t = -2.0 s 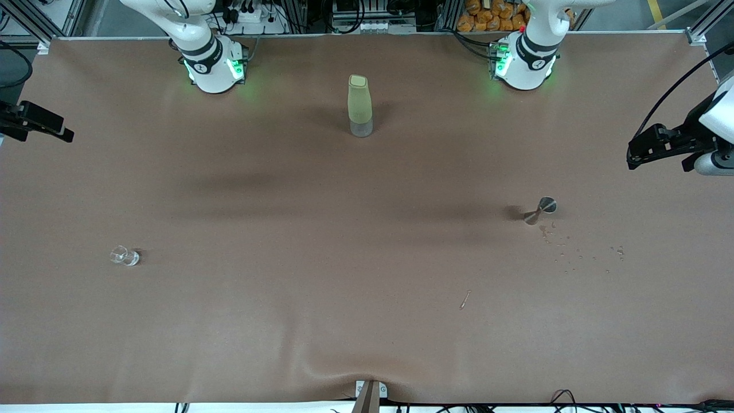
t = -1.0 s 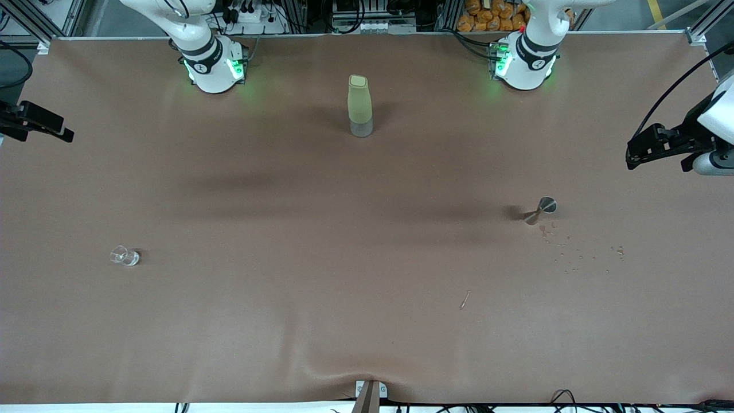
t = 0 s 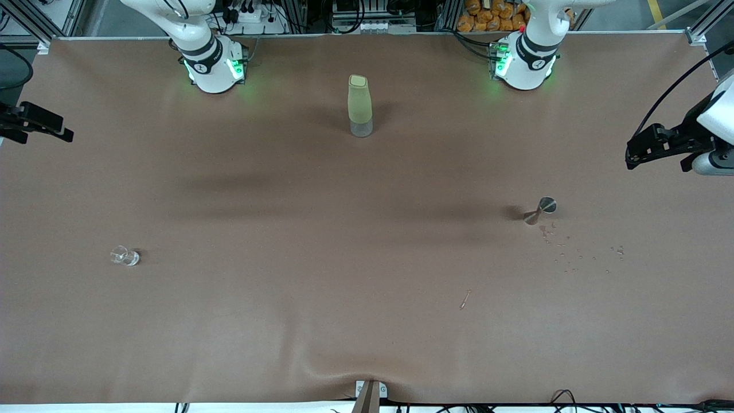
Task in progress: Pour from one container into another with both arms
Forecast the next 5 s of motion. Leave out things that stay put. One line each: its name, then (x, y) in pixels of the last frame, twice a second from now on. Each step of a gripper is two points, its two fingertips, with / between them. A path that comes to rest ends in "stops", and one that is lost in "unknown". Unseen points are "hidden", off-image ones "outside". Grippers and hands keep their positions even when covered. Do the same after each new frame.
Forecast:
robot's left gripper: (630, 166)/(679, 168) (629, 166)/(680, 168) (631, 159)/(682, 175) (651, 150)/(692, 184) (668, 147)/(697, 188) (674, 153)/(696, 194) (649, 164)/(663, 202) (617, 176)/(624, 213) (587, 190)/(590, 223) (569, 197)/(572, 228) (553, 201)/(557, 231)
robot's right gripper: (25, 139)/(68, 137) (16, 150)/(59, 144) (12, 165)/(50, 152) (13, 190)/(45, 171) (26, 215)/(53, 191) (40, 238)/(65, 211) (46, 252)/(74, 225) (63, 254)/(91, 230) (91, 260)/(116, 238) (104, 264)/(128, 242) (106, 272)/(131, 249)

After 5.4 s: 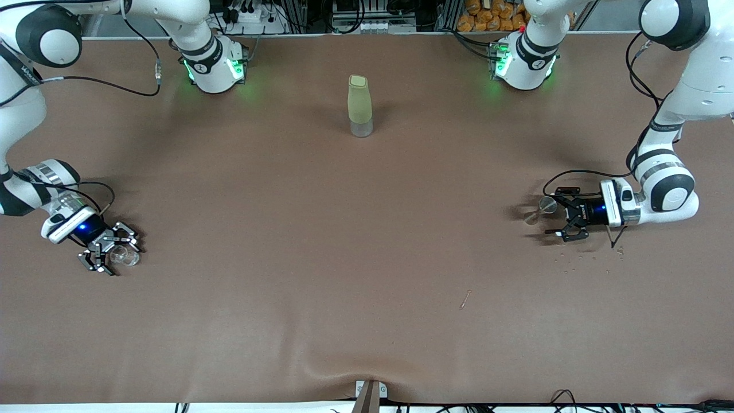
small clear glass beaker: (125, 256) (125, 256) (125, 257) (124, 262) (132, 269) (155, 278) (182, 288) (220, 294) (272, 281) (324, 267) (367, 250)
metal double-cone jigger: (540, 211) (540, 211) (540, 211) (540, 213) (538, 216) (525, 224) (504, 234) (475, 244) (445, 245) (415, 247) (395, 248)
robot's left gripper: (540, 202)/(545, 231) (532, 201)/(536, 230) (530, 207)/(533, 225) (531, 213)/(532, 220) (529, 214)/(530, 221) (515, 222)/(516, 229) (497, 235)/(498, 242) (461, 246)/(463, 254) (428, 250)/(430, 258) (400, 248)/(402, 256) (383, 249)/(386, 257)
robot's right gripper: (111, 275)/(136, 253) (116, 279)/(142, 257) (127, 276)/(140, 265) (129, 274)/(133, 272) (140, 284)/(144, 281) (170, 291)/(173, 288) (194, 304)/(196, 300) (248, 306)/(250, 301) (311, 292)/(312, 287) (358, 276)/(359, 271) (404, 257)/(406, 252)

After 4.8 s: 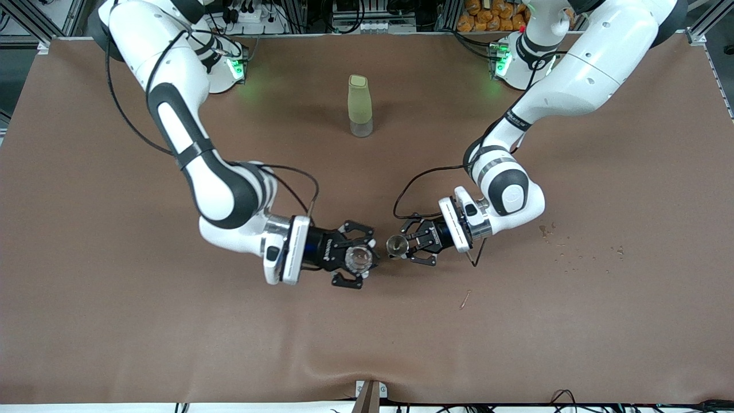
small clear glass beaker: (359, 258) (383, 235) (399, 215) (398, 208) stops
robot's right gripper: (390, 265)/(392, 259) (425, 241)/(426, 236) (428, 216)/(429, 211) (428, 206)/(429, 202) (426, 205)/(427, 201) (425, 203)/(426, 200) (426, 202)/(427, 199) (427, 201)/(428, 198) stops

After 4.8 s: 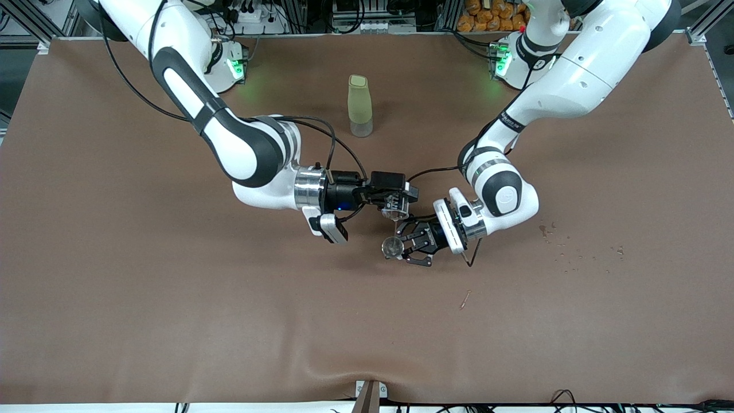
small clear glass beaker: (396, 206) (393, 210) (392, 215) (391, 220) (391, 222) (389, 224) (370, 236) (315, 265) (229, 280) (173, 279) (153, 276)
metal double-cone jigger: (392, 249) (391, 249) (391, 249) (391, 249) (391, 249) (391, 249) (398, 253) (431, 262) (478, 256) (522, 237) (554, 222)
robot's left gripper: (382, 250)/(385, 258) (382, 250)/(385, 257) (382, 250)/(385, 257) (382, 249)/(384, 257) (382, 250)/(385, 257) (382, 250)/(385, 257) (382, 250)/(385, 258) (420, 267)/(424, 274) (466, 259)/(468, 267) (513, 239)/(515, 246) (546, 220)/(547, 227)
robot's right gripper: (430, 196)/(430, 194) (427, 198)/(427, 196) (425, 203)/(425, 201) (425, 209)/(425, 207) (425, 211)/(425, 210) (425, 211)/(425, 211) (410, 225)/(411, 223) (349, 265)/(350, 261) (255, 286)/(256, 281) (191, 283)/(193, 279) (165, 287)/(169, 281)

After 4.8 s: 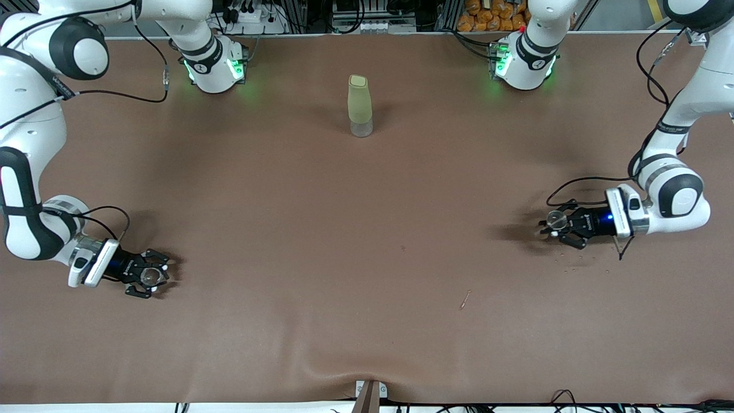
metal double-cone jigger: (549, 225) (562, 216) stops
robot's left gripper: (539, 225)/(540, 232) (554, 215)/(555, 222) (554, 215)/(555, 222) (551, 215)/(552, 222) (551, 214)/(552, 224) (551, 210)/(554, 228) (564, 205)/(568, 235) (596, 204)/(601, 234) (621, 201)/(630, 227) (636, 199)/(652, 218) (635, 196)/(660, 210)
robot's right gripper: (169, 285)/(171, 281) (158, 297)/(168, 276) (149, 300)/(163, 270) (138, 296)/(150, 266) (132, 287)/(148, 257) (107, 256)/(133, 230) (79, 224)/(112, 203) (64, 185)/(104, 177) (37, 150)/(80, 149) (17, 133)/(64, 136) (6, 138)/(54, 142)

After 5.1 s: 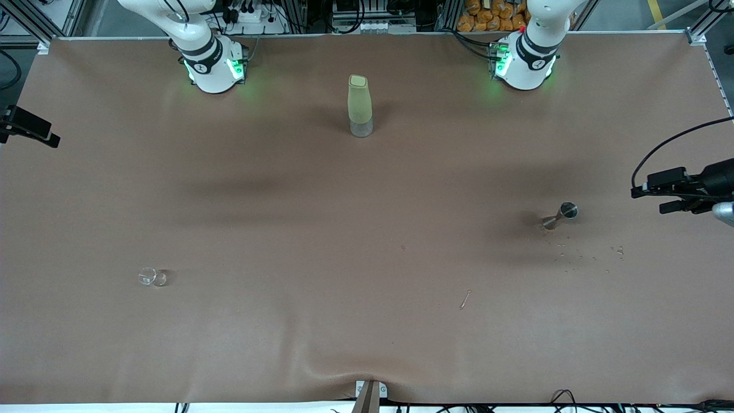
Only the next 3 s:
robot's left gripper: (633, 196)/(659, 210) (618, 196)/(652, 203) (616, 191)/(652, 188) (608, 189)/(647, 182) (600, 186)/(645, 184) (607, 183)/(656, 189) (614, 186)/(663, 189)

